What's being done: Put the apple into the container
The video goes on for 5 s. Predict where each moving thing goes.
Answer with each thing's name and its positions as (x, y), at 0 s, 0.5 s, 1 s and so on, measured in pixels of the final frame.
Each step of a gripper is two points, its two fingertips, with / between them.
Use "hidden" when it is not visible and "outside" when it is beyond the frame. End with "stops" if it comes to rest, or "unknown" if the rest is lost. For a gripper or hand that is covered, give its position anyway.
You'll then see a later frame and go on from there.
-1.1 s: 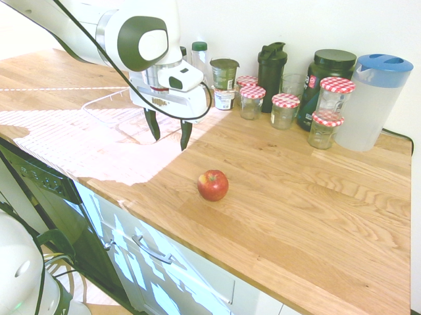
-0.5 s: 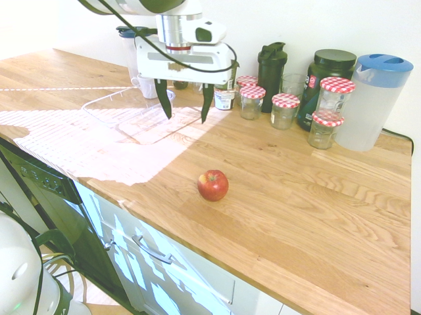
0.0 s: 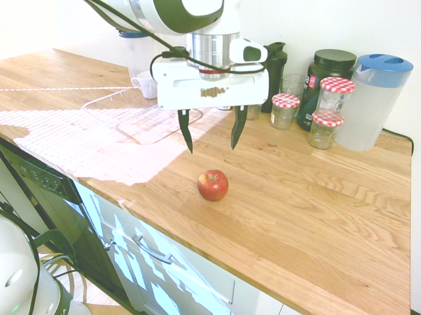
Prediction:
red apple: (213, 185) (213, 185) (215, 184) (215, 183) (214, 184) (214, 166) (184, 88) (127, 85) (123, 88) (132, 94) (141, 99)
robot gripper: (192, 154)/(233, 150) (181, 174)/(221, 168) (188, 185)/(226, 177) (196, 194)/(232, 186) (198, 195)/(231, 189) (199, 177)/(231, 173) (168, 97)/(199, 95) (116, 91)/(138, 92) (113, 93)/(133, 96) (123, 98)/(142, 102) (133, 100)/(151, 105)

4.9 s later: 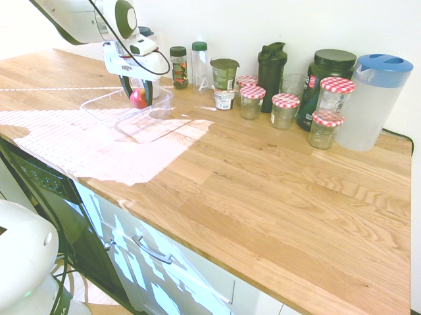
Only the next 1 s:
red apple: (140, 98) (145, 100) (151, 102)
robot gripper: (132, 102)/(149, 106) (143, 89)/(165, 93) (154, 77)/(180, 79)

